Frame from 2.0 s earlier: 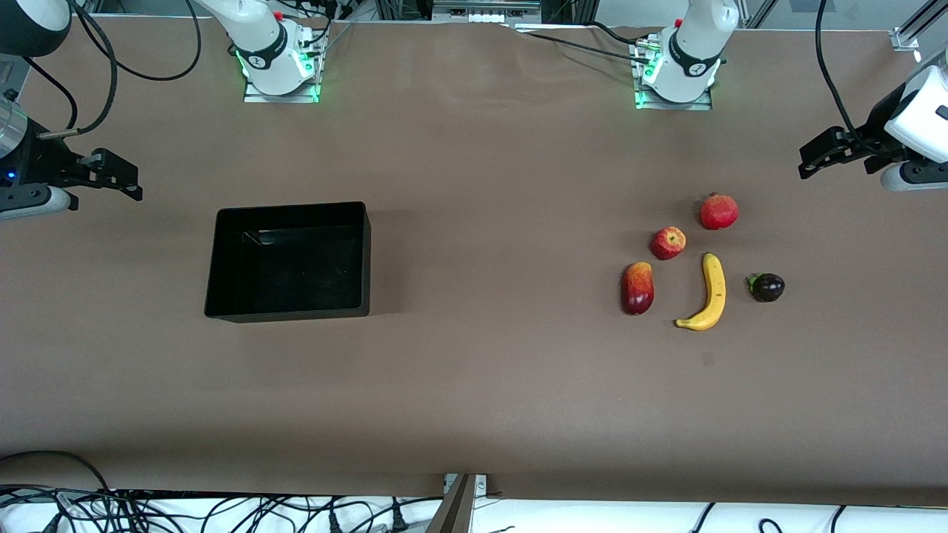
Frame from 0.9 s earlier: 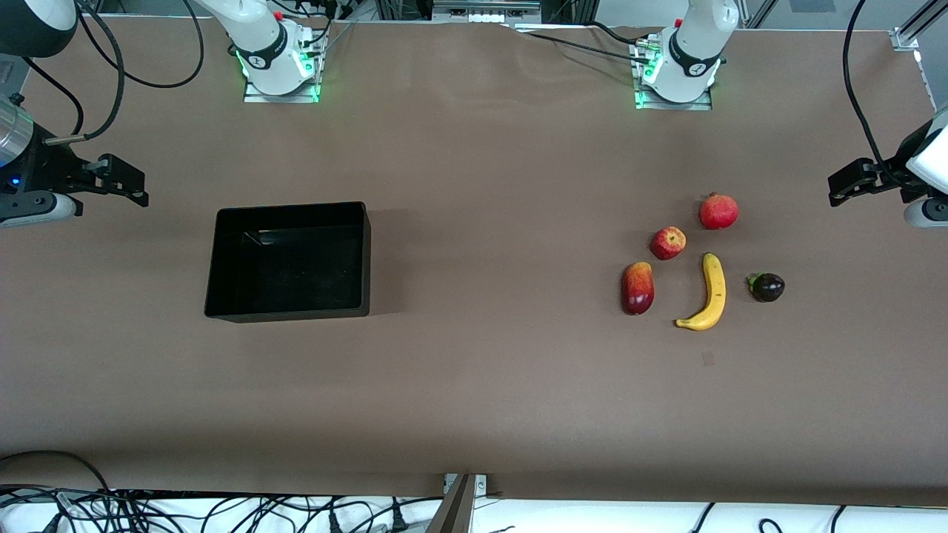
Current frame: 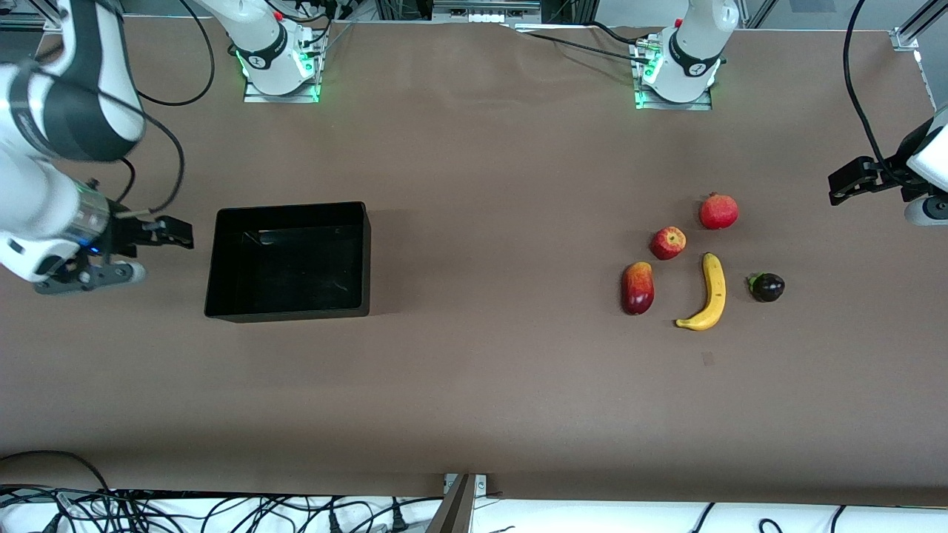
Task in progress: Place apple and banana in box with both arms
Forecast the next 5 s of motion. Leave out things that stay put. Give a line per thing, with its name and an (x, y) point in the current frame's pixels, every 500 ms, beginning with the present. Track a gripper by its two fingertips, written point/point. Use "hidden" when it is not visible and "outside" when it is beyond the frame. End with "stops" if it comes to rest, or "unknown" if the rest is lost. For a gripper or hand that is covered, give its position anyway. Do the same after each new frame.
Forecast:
black box: (289, 262) (289, 262) (289, 262) (293, 261) (311, 262) (386, 258) (496, 249) (547, 252) (554, 255) stops
robot's left gripper: (835, 199)/(901, 196) (836, 199)/(903, 195) (837, 199)/(904, 195) (832, 197)/(899, 194) (835, 187)/(903, 185) (838, 183)/(906, 181) (838, 183)/(906, 182) (793, 201)/(853, 203) (715, 235)/(765, 243) (673, 243)/(716, 250) (650, 241)/(688, 245)
robot's right gripper: (136, 251)/(188, 243) (183, 279)/(228, 273) (202, 280)/(241, 275) (217, 272)/(232, 271) (230, 274)/(233, 273) (307, 277)/(310, 277) (430, 258)/(433, 258) (473, 264)/(475, 264) (477, 270)/(483, 269) (452, 270)/(488, 266) (302, 282)/(352, 279)

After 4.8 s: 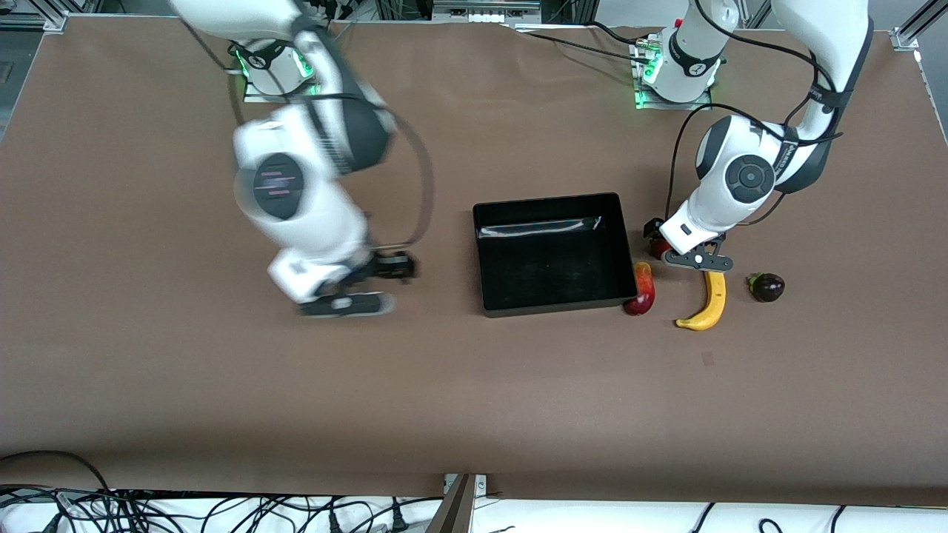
small red apple: (668, 243) hidden hidden hidden hidden hidden (584, 231) stops
yellow banana: (709, 295) (709, 295) (709, 295) (709, 295) (709, 295) (709, 295) (709, 295) (709, 295) (712, 293) (688, 274) (626, 248)
robot's left gripper: (654, 240)/(693, 245) (649, 242)/(683, 246) (667, 241)/(699, 245) (601, 226)/(634, 223) (567, 235)/(596, 231) (568, 238)/(607, 232) (663, 266)/(710, 264) (712, 295)/(753, 308) (698, 299)/(722, 308) (714, 283)/(729, 289) (589, 251)/(606, 251)
robot's right gripper: (356, 281)/(405, 279) (230, 261)/(283, 259) (155, 212)/(208, 208) (122, 202)/(175, 198) (114, 199)/(168, 195) (103, 201)/(159, 198) (100, 205)/(155, 202) (97, 207)/(154, 204) (97, 208)/(153, 205) (99, 209)/(156, 206) (106, 211)/(163, 207)

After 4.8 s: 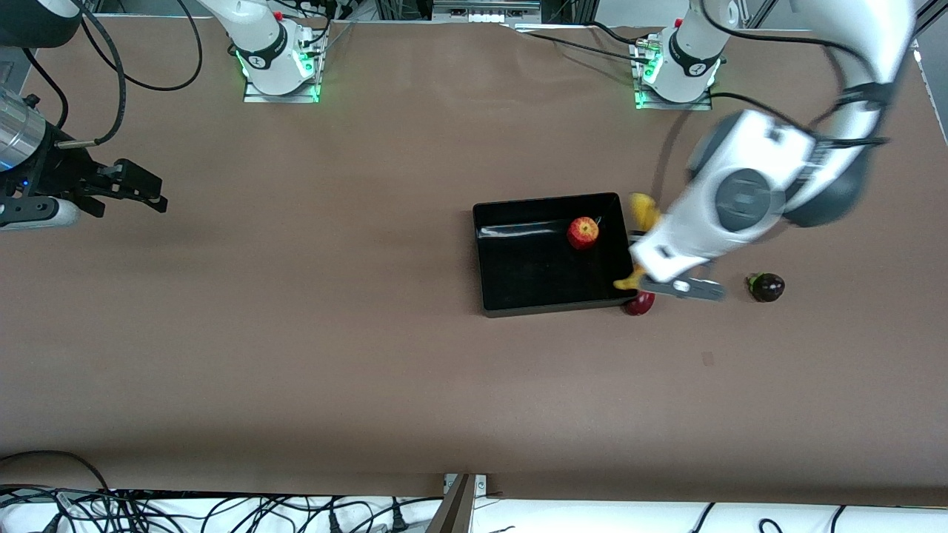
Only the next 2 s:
yellow banana: (644, 244) (596, 253) (547, 262) (539, 264) (539, 264)
robot's left gripper: (649, 252)/(666, 254) (538, 257)/(552, 255) (538, 270)/(566, 265) (604, 264)/(652, 253) (699, 253)/(753, 252)

